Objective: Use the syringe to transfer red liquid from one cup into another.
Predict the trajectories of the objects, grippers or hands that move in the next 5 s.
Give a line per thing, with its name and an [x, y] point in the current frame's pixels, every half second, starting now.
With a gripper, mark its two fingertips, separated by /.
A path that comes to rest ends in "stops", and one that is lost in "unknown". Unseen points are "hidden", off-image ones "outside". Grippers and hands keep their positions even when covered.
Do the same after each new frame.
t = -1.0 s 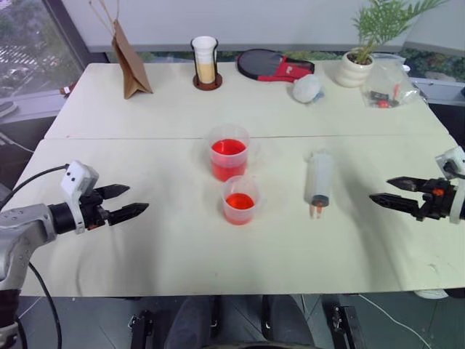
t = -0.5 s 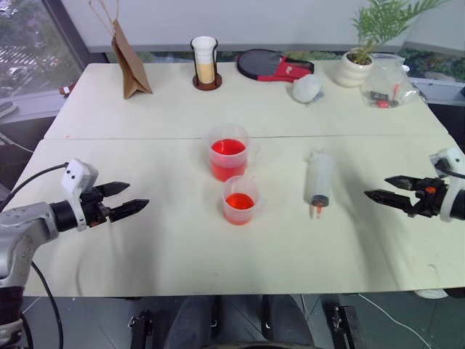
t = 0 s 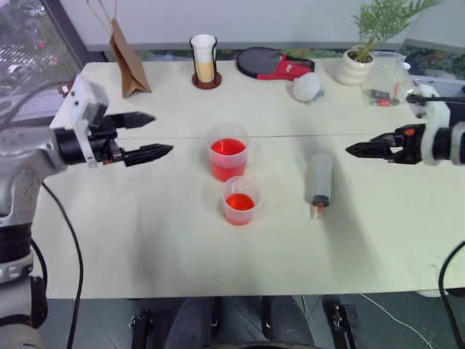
clear plastic syringe: [320, 182] [316, 180] [316, 158] [300, 49] [238, 143] [232, 67] [215, 108] [211, 115] [217, 111] [215, 106] [215, 99]
left gripper: [155, 119]/[174, 147] [198, 125]/[208, 161] [194, 158]/[200, 194] [179, 139]/[185, 173] [172, 124]/[177, 158] [171, 99]/[179, 132] [163, 53]/[176, 88] [186, 51]/[200, 80] [207, 64]/[209, 71] [205, 58]/[207, 65] [184, 68]/[187, 77]
right gripper: [345, 149]/[369, 141] [312, 172]/[336, 171] [300, 149]/[317, 143] [287, 31]/[302, 23] [227, 151]/[235, 135] [225, 43]/[234, 47] [204, 112]/[212, 99] [200, 118]/[209, 105] [205, 112]/[214, 98] [204, 110]/[214, 97] [204, 106]/[214, 92]

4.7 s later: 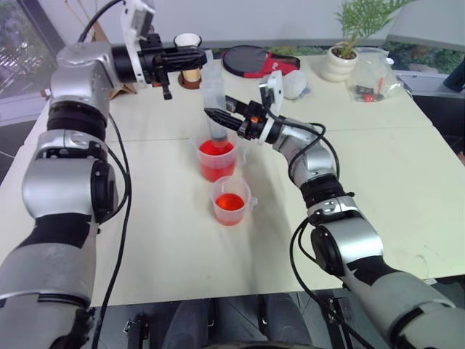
clear plastic syringe: [215, 103] [215, 96] [218, 91] [227, 111] [235, 132] [239, 140] [240, 142] [240, 143] [241, 149] [248, 130] [270, 130]
left gripper: [205, 52]/[207, 60] [169, 78]/[174, 89] [149, 83]/[156, 96] [179, 68]/[183, 85] [210, 54]/[211, 74] [233, 59]/[232, 76] [241, 70]/[238, 84] [249, 82]/[245, 92] [249, 96]/[246, 103] [233, 88]/[232, 102] [221, 97]/[223, 116]
right gripper: [204, 109]/[214, 96] [204, 104]/[214, 90] [206, 101]/[217, 86] [214, 121]/[226, 106] [223, 140]/[235, 126] [226, 148]/[239, 133] [227, 149]/[240, 134] [227, 150]/[240, 135] [228, 152]/[241, 136] [233, 133]/[248, 118] [255, 132]/[271, 118]

